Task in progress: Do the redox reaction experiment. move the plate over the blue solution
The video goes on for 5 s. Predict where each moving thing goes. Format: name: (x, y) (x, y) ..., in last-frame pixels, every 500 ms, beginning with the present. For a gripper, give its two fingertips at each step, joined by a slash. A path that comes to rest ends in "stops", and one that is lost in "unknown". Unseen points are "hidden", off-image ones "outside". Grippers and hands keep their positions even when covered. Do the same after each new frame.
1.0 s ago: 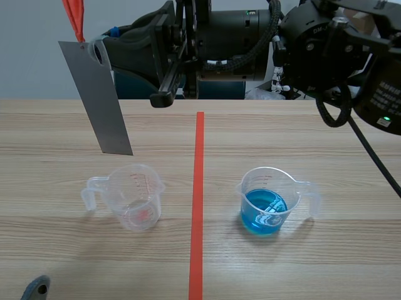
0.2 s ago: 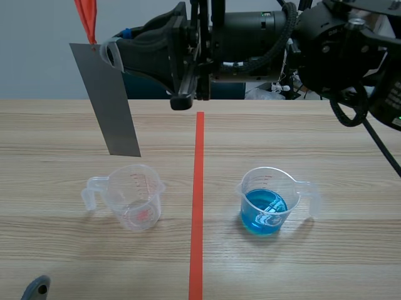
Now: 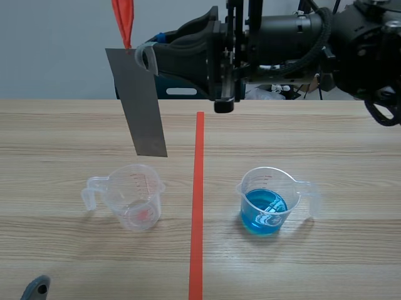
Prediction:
grey metal plate: (139, 101) (214, 86) (261, 112) (289, 114) (317, 116) (317, 118) (309, 113) (307, 107) stops
robot's left gripper: outside/(38, 281) outside/(37, 282) outside outside outside (50, 159)/(50, 159) (107, 149)/(107, 149) (175, 161)/(175, 161) (194, 142)/(194, 142) (216, 161)/(216, 161) (228, 161)/(228, 161)
robot's right gripper: (147, 50)/(147, 49) (232, 36)/(232, 36) (286, 66)/(286, 66) (337, 87)/(336, 86) (378, 68)/(378, 68) (352, 80)/(352, 79) (350, 72)/(350, 72) (347, 62)/(347, 61) (351, 60)/(351, 60) stops

